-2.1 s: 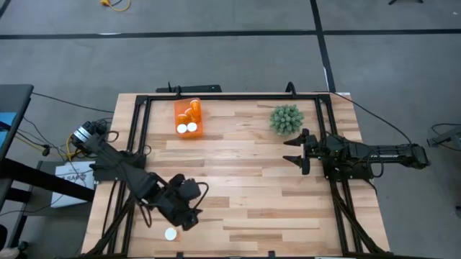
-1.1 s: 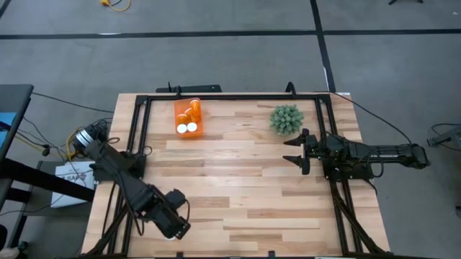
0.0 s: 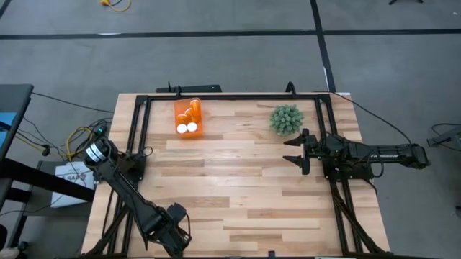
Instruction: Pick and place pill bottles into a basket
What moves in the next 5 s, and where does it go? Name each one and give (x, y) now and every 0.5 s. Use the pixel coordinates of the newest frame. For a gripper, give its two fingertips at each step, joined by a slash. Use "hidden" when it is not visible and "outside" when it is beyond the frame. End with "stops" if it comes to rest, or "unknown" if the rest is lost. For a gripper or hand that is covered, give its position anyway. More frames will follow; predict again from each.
robot's left gripper: (168, 228)/(177, 237) (167, 228)/(177, 237) (167, 229)/(176, 237) (168, 229)/(175, 237) (167, 216)/(175, 223) (174, 196)/(182, 202) (180, 165)/(188, 171) (188, 134)/(196, 139) (181, 113)/(189, 118) (180, 109)/(187, 115) (180, 116)/(187, 121)

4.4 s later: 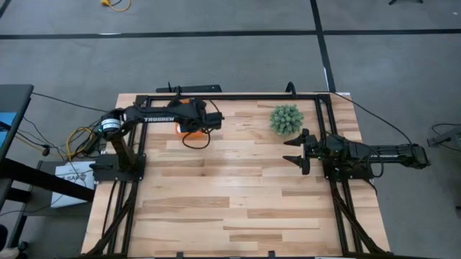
robot's left gripper: (183, 108)/(190, 113) (180, 116)/(187, 121) (180, 114)/(189, 121) (180, 108)/(193, 117) (193, 123)/(205, 136) (197, 150)/(206, 165) (192, 164)/(195, 181) (186, 166)/(185, 184) (187, 161)/(185, 179) (184, 151)/(183, 169) (176, 144)/(176, 162)

